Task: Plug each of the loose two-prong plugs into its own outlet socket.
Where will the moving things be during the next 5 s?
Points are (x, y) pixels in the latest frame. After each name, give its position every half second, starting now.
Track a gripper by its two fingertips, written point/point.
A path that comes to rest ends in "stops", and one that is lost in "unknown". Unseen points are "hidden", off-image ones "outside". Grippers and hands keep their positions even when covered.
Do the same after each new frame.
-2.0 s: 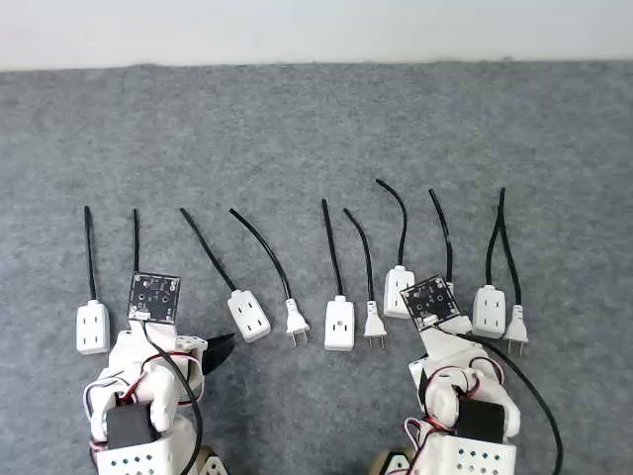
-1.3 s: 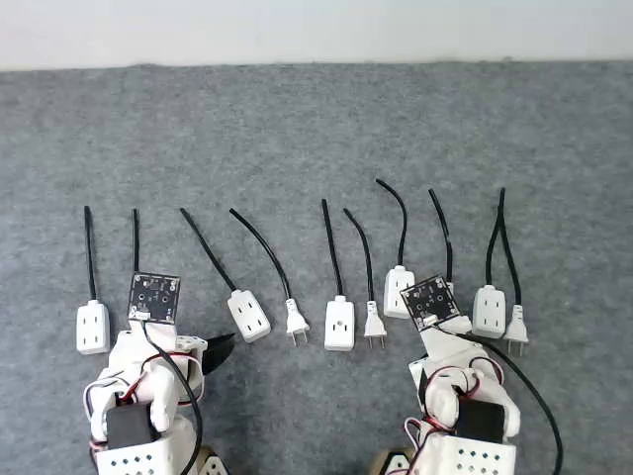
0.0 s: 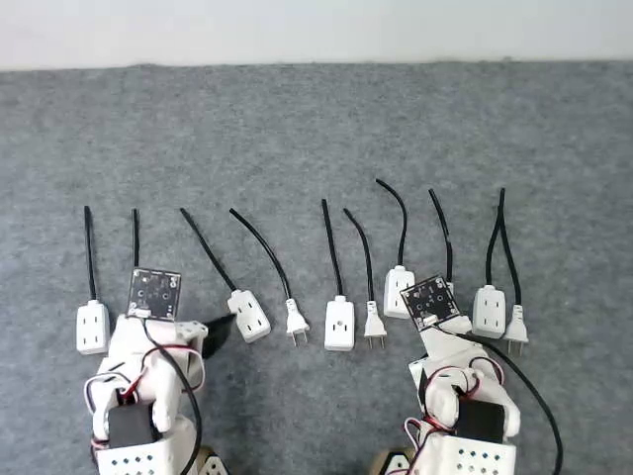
left gripper: (152, 295)/(237, 314) (161, 273)/(246, 304) (161, 268)/(247, 307) (129, 241)/(227, 282) (121, 206)/(228, 231) (141, 225)/(247, 233) (139, 230)/(242, 236) (149, 230)/(250, 239) (155, 228)/(255, 240) stops
right gripper: (425, 327)/(463, 313) (427, 321)/(465, 308) (442, 319)/(485, 308) (492, 298)/(552, 291) (465, 247)/(524, 226) (381, 249)/(430, 232) (351, 275)/(394, 255) (351, 294)/(391, 275) (359, 296)/(398, 279) (364, 297)/(404, 282) (353, 309)/(391, 291)

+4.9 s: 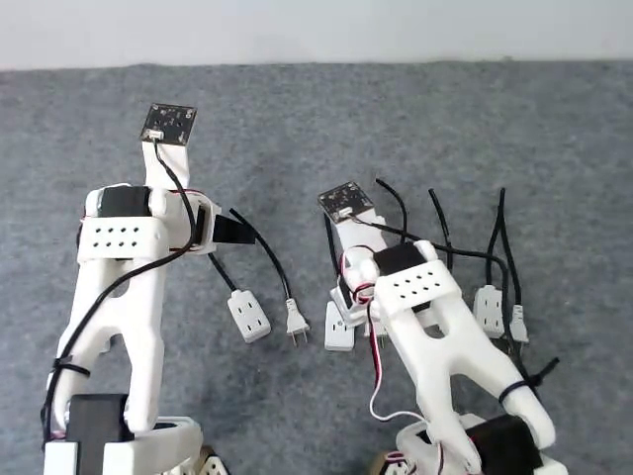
left gripper: (156, 227)/(256, 237) (156, 228)/(256, 238) (156, 228)/(256, 238) (157, 228)/(256, 239) (157, 229)/(256, 239) (157, 229)/(256, 240) (174, 234)/(268, 248) (178, 236)/(271, 250) stops
right gripper: (353, 306)/(392, 288) (353, 317)/(390, 300) (353, 317)/(390, 300) (352, 311)/(389, 294) (340, 310)/(377, 291) (338, 309)/(377, 296) (340, 310)/(380, 300) (345, 317)/(384, 309) (346, 321)/(385, 313) (354, 319)/(386, 310) (362, 321)/(381, 315)

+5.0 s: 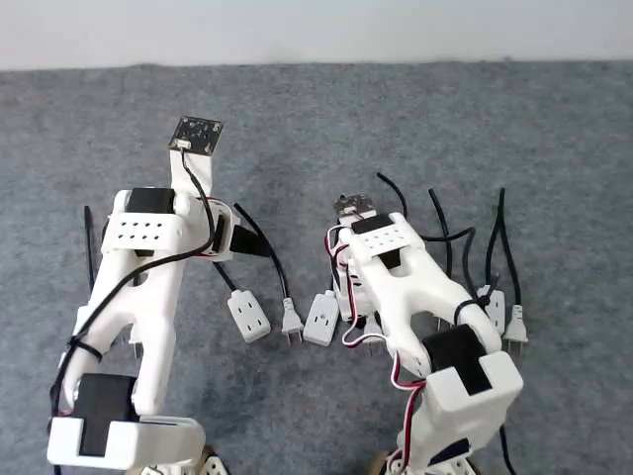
white two-prong plug with black cord: (368, 289) (366, 285) (357, 271) hidden hidden hidden (369, 61) (316, 77) (292, 105) (278, 131) (282, 142)
left gripper: (179, 237)/(271, 251) (179, 237)/(271, 251) (184, 236)/(276, 254) (210, 232)/(299, 265) (243, 225)/(322, 276) (276, 218)/(346, 286) (314, 231)/(370, 314) (341, 257)/(382, 347) (342, 258)/(378, 347) (342, 259)/(378, 348) (326, 244)/(368, 335)
right gripper: (362, 321)/(381, 315) (361, 318)/(379, 311) (354, 291)/(372, 284) (359, 228)/(378, 221) (367, 174)/(388, 170) (375, 121)/(398, 120) (353, 96)/(378, 96) (307, 120)/(333, 116) (296, 155)/(322, 147) (290, 182)/(315, 170) (295, 191)/(320, 178)

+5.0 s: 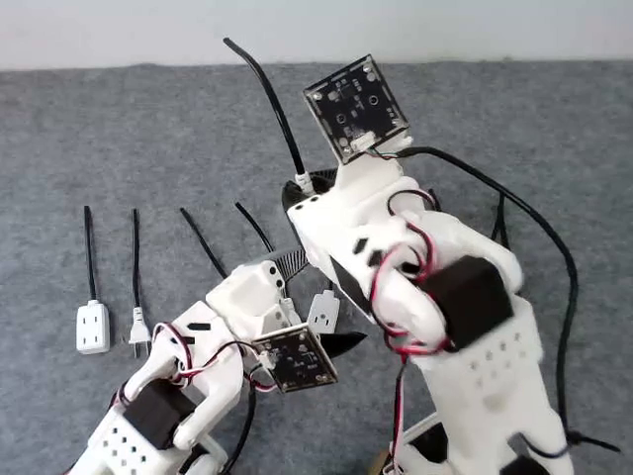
white two-prong plug with black cord: (282, 142) (259, 152) (233, 166) (219, 179) (219, 185) (221, 186) (222, 182) (221, 174) (250, 173) (316, 189) hidden
left gripper: (326, 244)/(368, 335) (328, 264)/(369, 357) (320, 271)/(359, 359) (312, 275)/(352, 358) (305, 269)/(345, 351) (304, 272)/(346, 355) (306, 277)/(350, 361) (303, 269)/(350, 352) (298, 260)/(345, 343) (298, 258)/(343, 342) (298, 253)/(342, 337)
right gripper: (295, 191)/(320, 178) (286, 208)/(311, 190) (268, 221)/(293, 201) (258, 232)/(283, 211) (259, 238)/(283, 216) (261, 239)/(285, 217) (261, 236)/(285, 214) (261, 229)/(284, 208) (265, 232)/(282, 216) (271, 238)/(284, 228) (282, 239)/(291, 232)

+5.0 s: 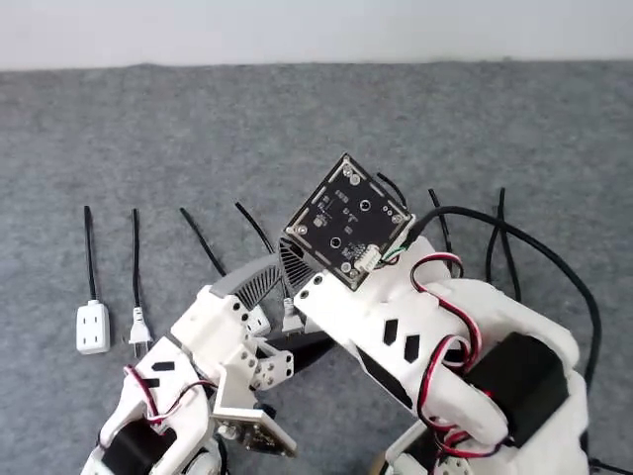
left gripper: (298, 253)/(342, 337) (282, 241)/(334, 315) (226, 228)/(302, 284) (207, 221)/(291, 266) (191, 220)/(280, 251) (182, 219)/(273, 241) (178, 216)/(269, 235) (180, 219)/(270, 239) (175, 218)/(265, 238) stops
right gripper: (282, 239)/(291, 232) (313, 218)/(322, 212) (316, 218)/(326, 214) (333, 220)/(345, 219) (337, 221)/(360, 226) (320, 218)/(360, 238) (311, 220)/(357, 250) (316, 238)/(355, 267) (322, 246)/(356, 276) (322, 250)/(354, 279) (320, 252)/(352, 281)

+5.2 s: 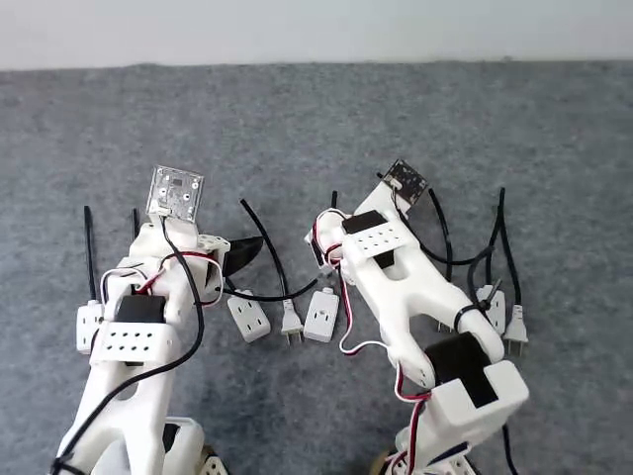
white two-prong plug with black cord: (297, 280) (297, 280) (297, 280) (298, 288) (298, 278) (324, 270) (377, 296) (401, 317) hidden hidden hidden
left gripper: (174, 218)/(264, 237) (174, 218)/(264, 237) (174, 218)/(264, 237) (174, 218)/(264, 237) (174, 215)/(264, 235) (173, 212)/(263, 231) (183, 203)/(273, 229) (219, 197)/(301, 249) (248, 213)/(323, 285) (247, 222)/(326, 295) (252, 222)/(326, 299)
right gripper: (320, 252)/(352, 281) (320, 252)/(352, 281) (324, 257)/(351, 283) (331, 265)/(346, 281) (329, 248)/(344, 261) (333, 223)/(352, 226) (356, 241)/(374, 230) (369, 273)/(380, 254) (363, 289)/(370, 267) (356, 293)/(363, 271) (344, 306)/(349, 284)

